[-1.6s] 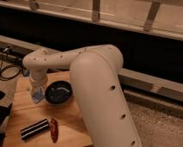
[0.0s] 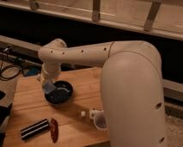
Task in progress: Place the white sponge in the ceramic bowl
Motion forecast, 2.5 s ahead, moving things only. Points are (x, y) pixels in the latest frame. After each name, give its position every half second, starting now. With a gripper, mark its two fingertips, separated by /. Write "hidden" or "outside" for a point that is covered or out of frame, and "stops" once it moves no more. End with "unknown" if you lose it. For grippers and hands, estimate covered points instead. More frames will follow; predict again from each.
pale blue-white sponge: (49, 87) (51, 88) (53, 90) (55, 88) (57, 87) (57, 87)
robot's right gripper: (46, 86)/(53, 84) (47, 87)/(56, 84) (48, 89)/(57, 86) (53, 85)/(55, 85) (51, 86)/(62, 84) (48, 86)/(65, 84)

